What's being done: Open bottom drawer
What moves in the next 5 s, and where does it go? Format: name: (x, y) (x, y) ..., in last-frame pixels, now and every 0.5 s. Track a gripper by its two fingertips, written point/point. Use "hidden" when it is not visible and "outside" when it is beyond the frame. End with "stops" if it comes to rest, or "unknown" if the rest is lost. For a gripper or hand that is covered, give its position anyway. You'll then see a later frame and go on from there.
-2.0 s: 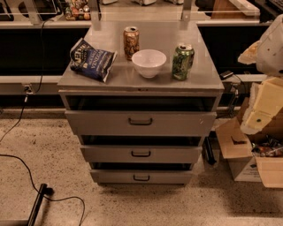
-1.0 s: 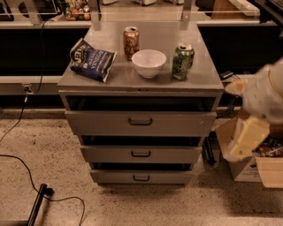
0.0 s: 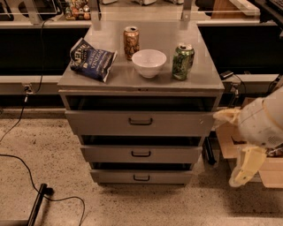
white robot gripper with yellow fingers: (214, 116)/(232, 185) (205, 133)/(222, 199) (202, 133)/(215, 196) (176, 147)/(187, 204) (156, 168)/(163, 222) (156, 169)/(164, 222) (163, 160)/(167, 211) (164, 165)/(167, 213) (163, 166)/(166, 213) (167, 168)/(170, 212) (172, 170)/(173, 211)

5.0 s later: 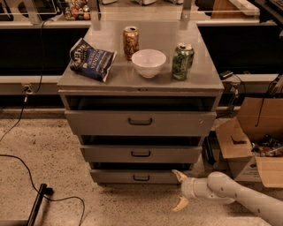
grey drawer with black handle: (141, 174) (141, 174) (141, 174) (141, 174) (141, 174) (141, 174) (141, 174) (141, 174) (141, 175) (141, 179) (141, 182)
white robot gripper with yellow fingers: (172, 170)/(173, 211) (170, 169)/(172, 208) (166, 170)/(171, 207) (165, 170)/(171, 206) (164, 168)/(170, 203) (165, 165)/(169, 199) (168, 163)/(170, 196) (167, 167)/(169, 190) (167, 171)/(168, 186) (169, 179)/(171, 196) (171, 185)/(177, 208)

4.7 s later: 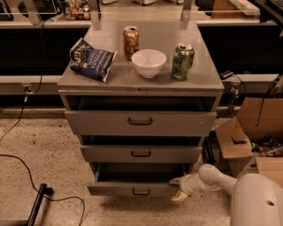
grey drawer with black handle: (141, 181) (141, 182) (141, 183) (141, 183) (141, 183) (141, 183) (141, 185) (141, 189) (141, 191) stops
white robot gripper with yellow fingers: (169, 182)/(172, 199) (172, 187)/(179, 212) (173, 183)/(186, 221) (170, 181)/(182, 218) (169, 179)/(177, 215) (167, 184)/(172, 210) (166, 189)/(170, 212) (166, 198)/(171, 218) (166, 203)/(171, 221) (165, 201)/(171, 218) (167, 192)/(171, 209)

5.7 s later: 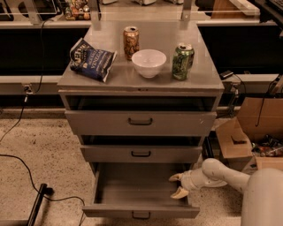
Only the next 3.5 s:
white robot gripper with yellow fingers: (169, 180)/(171, 197) (169, 185)/(170, 193) (168, 191)/(168, 195) (166, 198)/(167, 200) (164, 204)/(165, 206) (162, 206)/(163, 208) (163, 203)/(164, 206) (165, 201)/(166, 203)

